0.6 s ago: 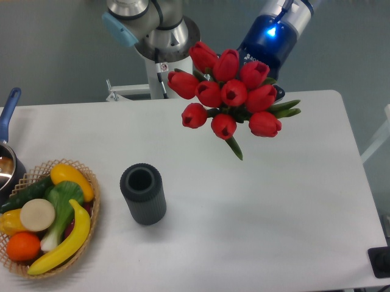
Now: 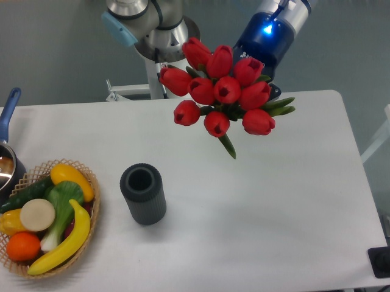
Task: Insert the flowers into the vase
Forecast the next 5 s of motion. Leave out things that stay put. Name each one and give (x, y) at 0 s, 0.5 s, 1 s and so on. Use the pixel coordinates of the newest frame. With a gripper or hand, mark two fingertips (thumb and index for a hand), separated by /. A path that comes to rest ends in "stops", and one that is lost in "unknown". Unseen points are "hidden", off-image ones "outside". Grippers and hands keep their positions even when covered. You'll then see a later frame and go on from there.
red tulip bouquet: (225, 95) (200, 101) (175, 107) (158, 110) (145, 112) (133, 113) (134, 119) (136, 129) (138, 140) (140, 150) (141, 159)
gripper: (219, 126)/(209, 120) (206, 128)/(196, 121) (181, 139)/(172, 131) (144, 157)/(137, 150) (127, 162)/(123, 156) (127, 150)/(123, 145) (127, 153)/(123, 148) (130, 163)/(126, 157) (131, 167)/(127, 161) (132, 174)/(127, 166) (135, 181)/(130, 174)

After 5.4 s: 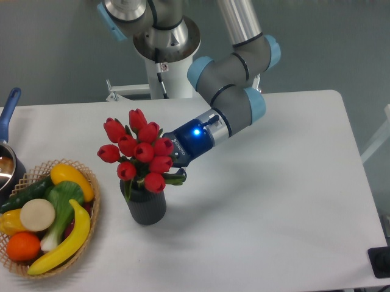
red tulip bouquet: (140, 160) (140, 163) (141, 165) (139, 168) (136, 170) (137, 176) (143, 171) (142, 169) (140, 162) (129, 163) (124, 190)
dark grey ribbed vase: (143, 194) (143, 194) (143, 194) (143, 194) (143, 194) (144, 195) (147, 201) (146, 200) (145, 198) (140, 198) (143, 222)
human hand: outside outside outside outside outside outside outside (136, 266)/(145, 253) (130, 233)/(164, 215) (123, 213)/(164, 196) (127, 243)/(171, 216)
gripper: (134, 181)/(129, 174) (134, 182)/(129, 174) (135, 185)/(131, 177) (136, 187)/(131, 180) (139, 190)/(131, 177) (144, 193)/(130, 173) (155, 196)/(133, 164) (155, 191)/(132, 161) (169, 186)/(146, 160) (191, 170)/(167, 148) (254, 122)/(224, 112)

